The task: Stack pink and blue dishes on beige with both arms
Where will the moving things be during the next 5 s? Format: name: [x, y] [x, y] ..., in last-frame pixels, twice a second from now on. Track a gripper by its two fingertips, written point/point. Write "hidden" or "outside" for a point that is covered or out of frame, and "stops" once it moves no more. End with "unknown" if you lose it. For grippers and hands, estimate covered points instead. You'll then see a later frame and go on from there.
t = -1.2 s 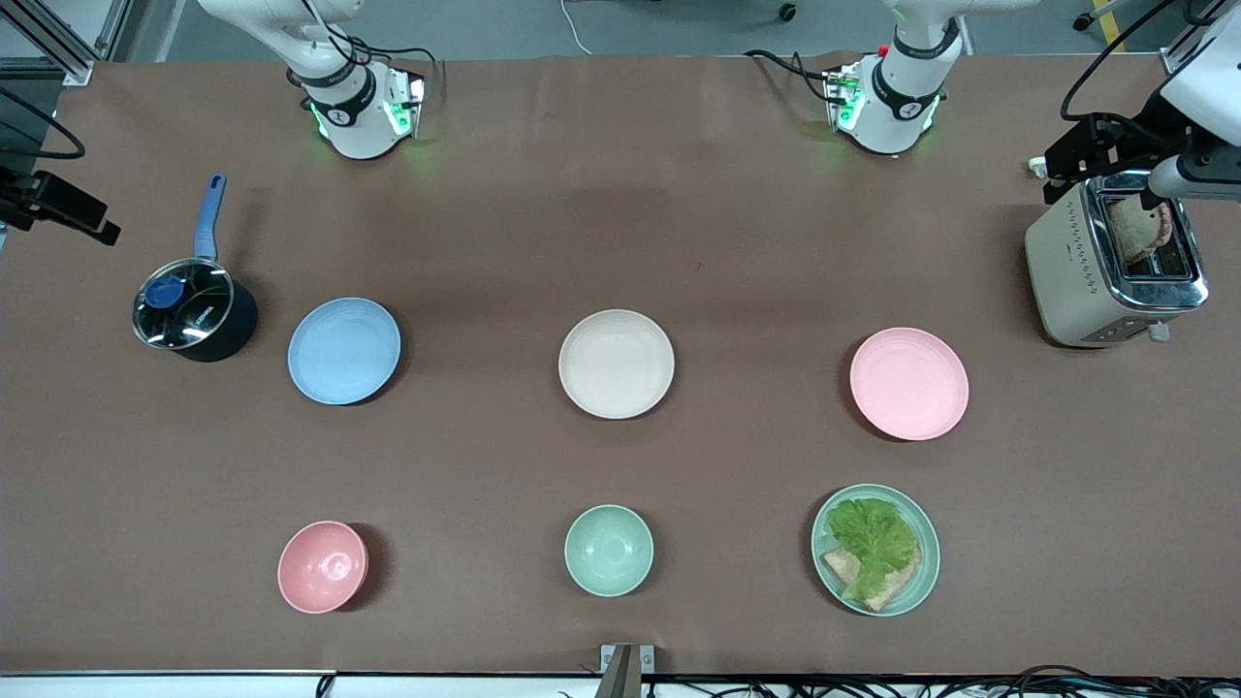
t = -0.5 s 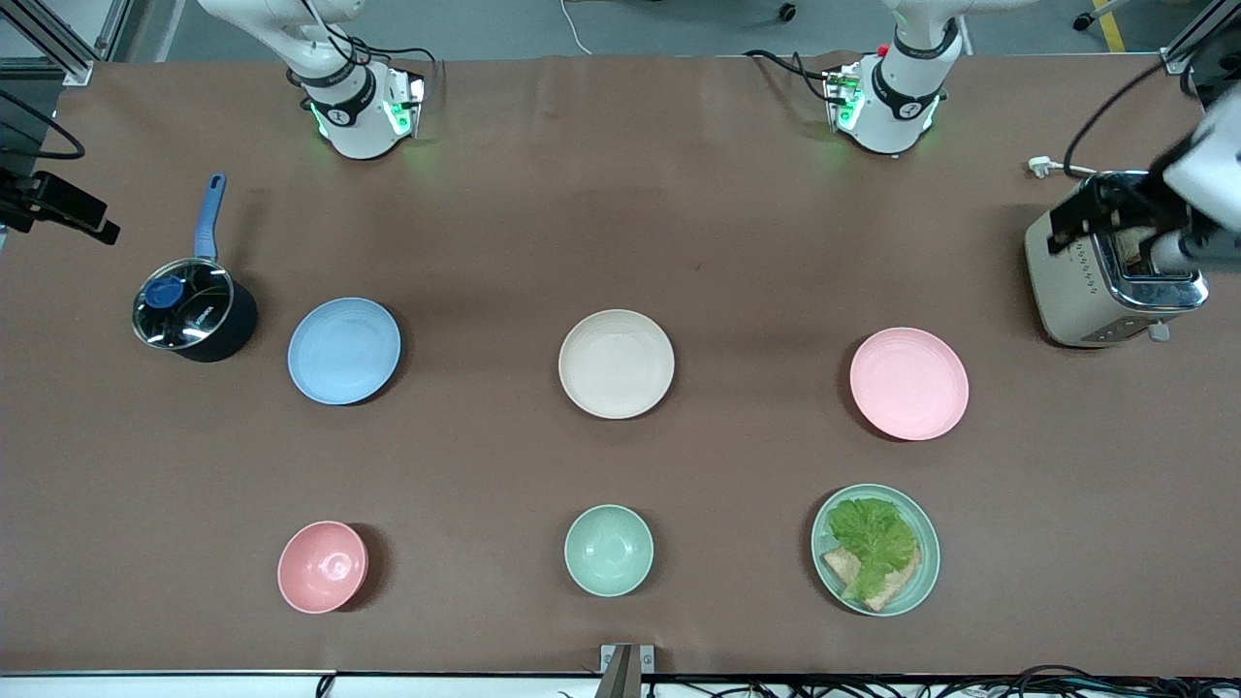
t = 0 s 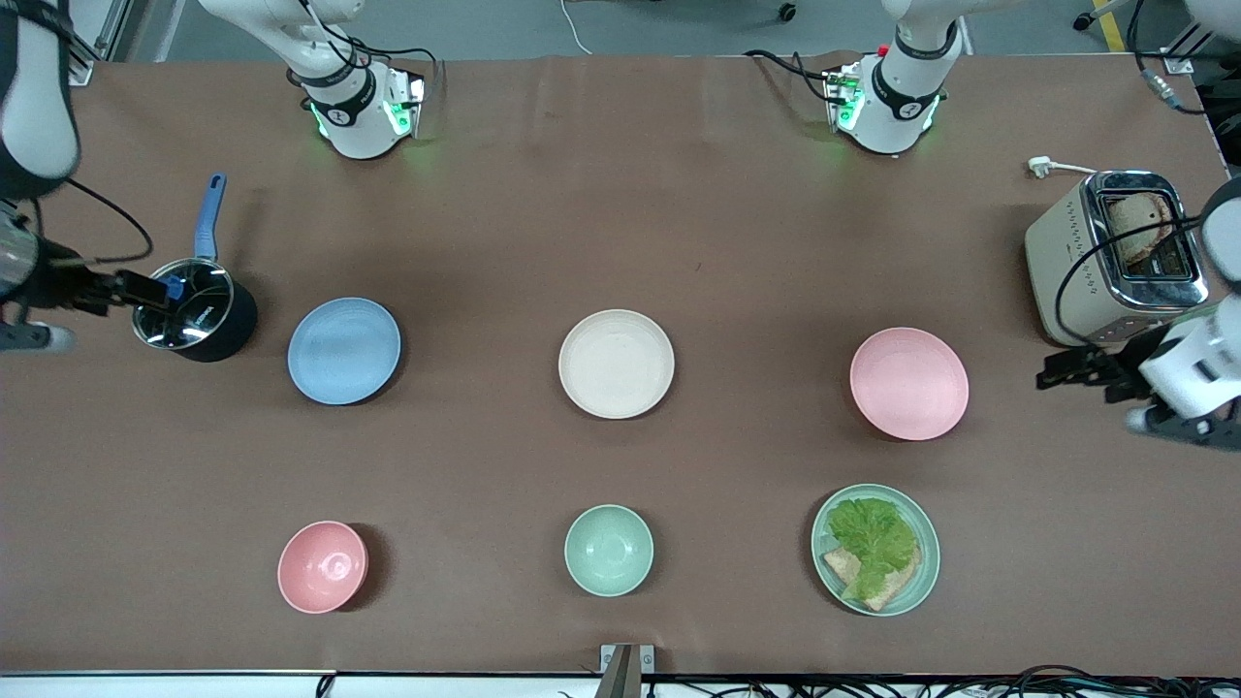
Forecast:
pink plate: [909, 384] [909, 384] [909, 384] [909, 385] [857, 389] [749, 374] [641, 358] [630, 366] [625, 368] stops
blue plate: [345, 351] [345, 351] [345, 351] [345, 351] [348, 351] [346, 364] [358, 383] [427, 388] [456, 382] [471, 374] [521, 372]
robot's left gripper: [1040, 384]/[1103, 396] [975, 397]/[1024, 416] [954, 403]/[976, 414] [962, 408]/[964, 409] [932, 412]/[934, 413] [798, 376]/[800, 377] [696, 353]/[699, 353] [688, 363]/[690, 363] [679, 359]/[681, 359] [669, 360]/[686, 358] [800, 388]/[865, 375]
robot's right gripper: [113, 312]/[175, 311] [214, 369]/[262, 363] [253, 371]/[297, 363] [281, 370]/[313, 361] [305, 359]/[307, 359] [259, 367]/[260, 367] [300, 378]/[302, 378] [382, 378]/[384, 379] [396, 373]/[397, 373] [409, 366]/[411, 367] [451, 364]/[453, 364]

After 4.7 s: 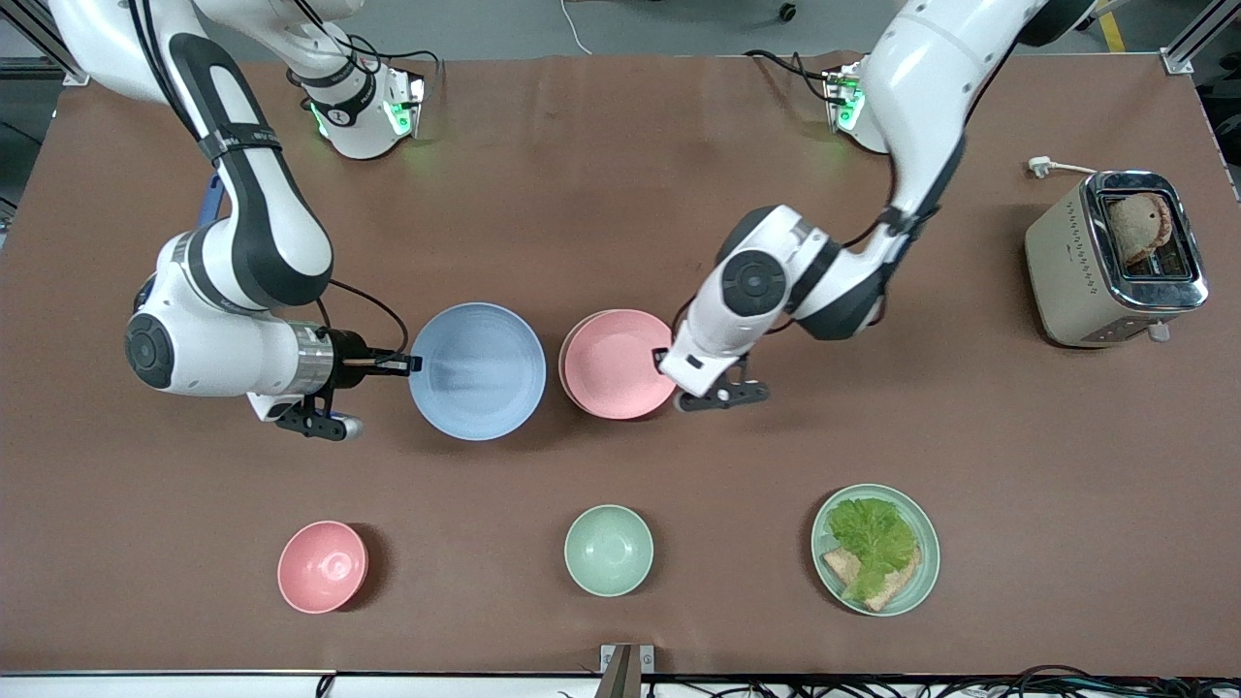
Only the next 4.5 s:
blue plate: [477, 370] [540, 372] [599, 372] [616, 368] stops
robot's left gripper: [673, 371]/[703, 366] [874, 380]/[945, 367] [1044, 316]/[1131, 312] [1076, 246]/[1167, 244] [1070, 231]/[1158, 229] [1063, 227]/[1150, 226] [1057, 221]/[1144, 221] stops
robot's right gripper: [417, 363]/[418, 363] [485, 361]/[487, 361] [547, 362]/[549, 362] [563, 356]/[566, 356] [555, 349]/[568, 351] [503, 338]/[549, 346] [230, 325]/[291, 344] [35, 252]/[111, 270] outside/[73, 241] outside/[76, 241]

